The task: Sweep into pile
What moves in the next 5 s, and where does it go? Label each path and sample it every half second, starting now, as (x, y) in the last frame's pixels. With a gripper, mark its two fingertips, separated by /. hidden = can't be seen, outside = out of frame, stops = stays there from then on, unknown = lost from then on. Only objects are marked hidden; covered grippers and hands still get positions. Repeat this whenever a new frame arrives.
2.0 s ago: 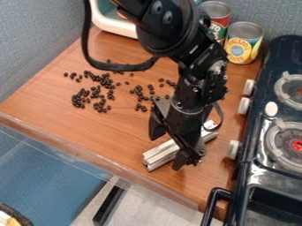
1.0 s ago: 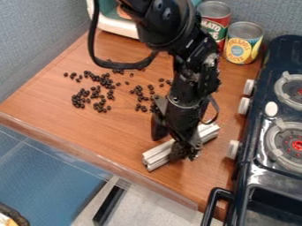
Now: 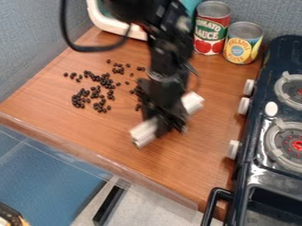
silver metal bar: (167, 120) (107, 85) (54, 65) (50, 70) (52, 76) (64, 83) (80, 92) (87, 96) (108, 108) (119, 111) (130, 114)
dark coffee beans: (118, 89) (118, 89) (118, 89) (118, 89) (118, 89) (120, 89) (124, 91) (127, 93) (135, 99) (141, 101) (146, 104)
black robot gripper: (148, 123)/(159, 136) (92, 90)/(104, 102) (40, 71)/(52, 79) (36, 76)/(49, 84) (38, 81)/(51, 90) (49, 90)/(62, 98) (65, 99)/(78, 108) (72, 104)/(86, 113) (93, 116)/(108, 125) (104, 120)/(119, 128) (115, 125)/(131, 131)

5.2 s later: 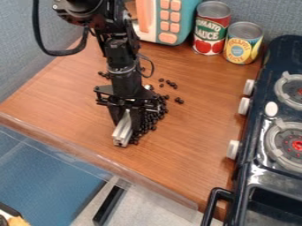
silver metal bar: (134, 115) (137, 107) (124, 89) (92, 62) (89, 54) (88, 60) (99, 65) (125, 70) (139, 75) (150, 88) (157, 98)
dark coffee beans: (148, 105) (153, 106) (157, 107) (157, 107) (157, 107) (157, 107) (158, 107) (160, 108) (163, 110) (167, 113) (170, 118)
black robot gripper: (119, 126)/(136, 132) (121, 118)/(139, 123) (108, 99)/(126, 104) (79, 69)/(94, 74) (75, 59)/(87, 67) (74, 64)/(86, 73) (85, 70)/(96, 80) (111, 75)/(122, 85) (125, 80)/(135, 90) (134, 91)/(143, 103) (140, 101)/(148, 114)

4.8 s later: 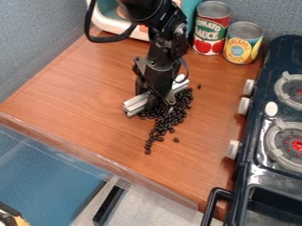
silver metal bar: (157, 95) (157, 103) (157, 110) (144, 69) (151, 62) (170, 60) (218, 73) (208, 72) (176, 71) (138, 71) (101, 71)
dark coffee beans: (169, 116) (172, 121) (176, 126) stops
black robot gripper: (140, 98)/(148, 111) (140, 105)/(148, 118) (140, 111)/(149, 125) (127, 73)/(137, 85) (136, 65)/(143, 76) (157, 61)/(163, 73) (201, 74)/(204, 87) (191, 73)/(195, 86) (162, 76)/(170, 85) (128, 80)/(140, 83) (93, 84)/(110, 81)

